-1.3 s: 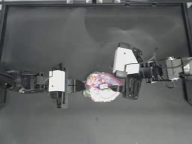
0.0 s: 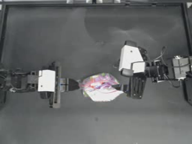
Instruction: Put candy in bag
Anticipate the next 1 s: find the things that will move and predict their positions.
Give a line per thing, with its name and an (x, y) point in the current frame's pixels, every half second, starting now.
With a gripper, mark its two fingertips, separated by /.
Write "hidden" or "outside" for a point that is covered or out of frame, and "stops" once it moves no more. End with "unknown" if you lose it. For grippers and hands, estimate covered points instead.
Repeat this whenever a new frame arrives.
left gripper: (82, 84)/(82, 86) (81, 84)/(81, 86) (83, 76)/(83, 95)

